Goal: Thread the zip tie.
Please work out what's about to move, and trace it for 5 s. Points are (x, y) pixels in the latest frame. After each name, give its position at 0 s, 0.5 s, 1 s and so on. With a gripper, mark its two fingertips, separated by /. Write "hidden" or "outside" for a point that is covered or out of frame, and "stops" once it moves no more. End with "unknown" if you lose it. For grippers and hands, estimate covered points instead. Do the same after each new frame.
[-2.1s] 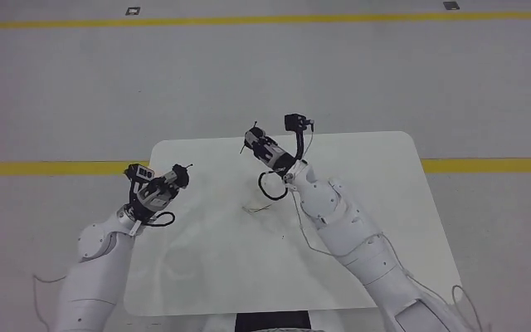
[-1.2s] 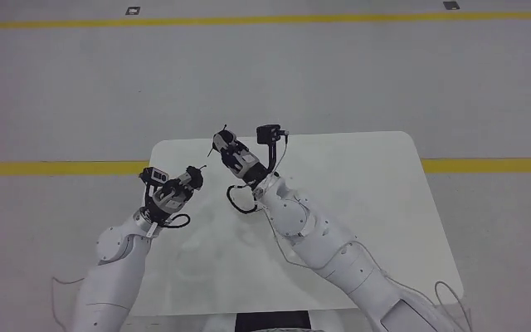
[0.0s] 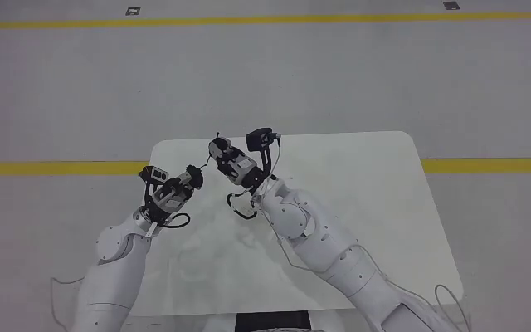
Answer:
black zip tie: (212, 149) (213, 148) (213, 148) (211, 150) (211, 153) (212, 152) (210, 157) (207, 160) (205, 163) (208, 155) (207, 150)
robot's right gripper: (209, 143)/(210, 143) (211, 142)/(211, 142) (209, 142)/(210, 142) (208, 144)/(209, 144) (208, 148)/(208, 148) (210, 146)/(210, 146) (206, 152)/(207, 152) (207, 151)/(207, 150) (202, 159)/(202, 159) (201, 155)/(207, 152) (201, 156)/(236, 137)

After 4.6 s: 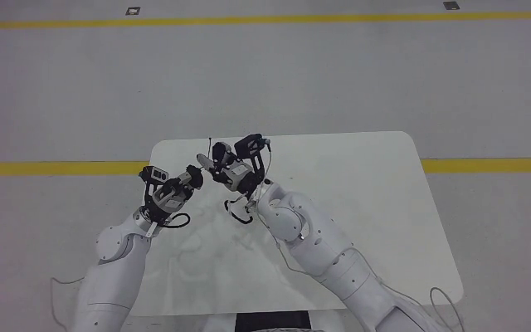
black zip tie: (209, 153) (207, 150) (197, 146) (185, 139) (178, 133) (177, 131) (176, 130) (176, 130) (175, 130) stops
black zip tie: (197, 170) (196, 167) (190, 165) (181, 160) (177, 156) stops
robot's left gripper: (199, 170)/(199, 170) (199, 170)/(199, 170) (190, 163)/(189, 163) (188, 165)/(188, 165) (178, 157)/(177, 157) stops
robot's right gripper: (198, 157)/(214, 148) (206, 152)/(241, 133) (225, 142)/(264, 124) (229, 140)/(272, 120) (215, 161)/(261, 125) (206, 169)/(249, 129) (196, 165)/(230, 131) (196, 155)/(206, 145) (186, 157)/(195, 147) (184, 154)/(191, 146) (186, 149)/(187, 148)

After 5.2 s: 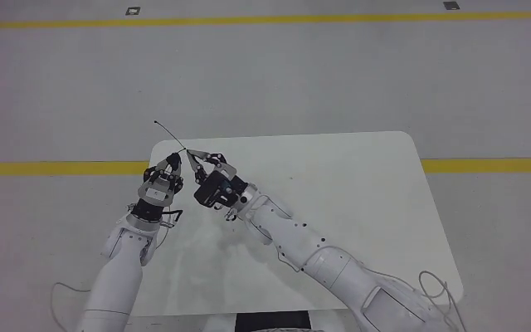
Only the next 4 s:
black zip tie: (173, 135) (187, 150) (196, 155) (198, 158) (198, 160) (193, 163) (197, 162) (204, 159) (210, 156)
black zip tie: (176, 153) (176, 154) (176, 154) (176, 154) (176, 154) (177, 152) (181, 150) (189, 147) (195, 144)
robot's left gripper: (179, 154)/(178, 154) (179, 154)/(178, 154) (179, 154)/(178, 154) (179, 154)/(178, 154) (179, 154)/(178, 154) (179, 154)/(178, 154) (184, 153)/(183, 153) (189, 152)/(189, 152) (197, 147)/(196, 146)
robot's right gripper: (187, 150)/(188, 149) (199, 154)/(199, 153) (208, 158)/(208, 158) (211, 162)/(211, 162) (217, 161)/(217, 161) (219, 166)/(254, 135) (237, 158)/(284, 130) (252, 148)/(301, 128) (288, 129)/(341, 121)

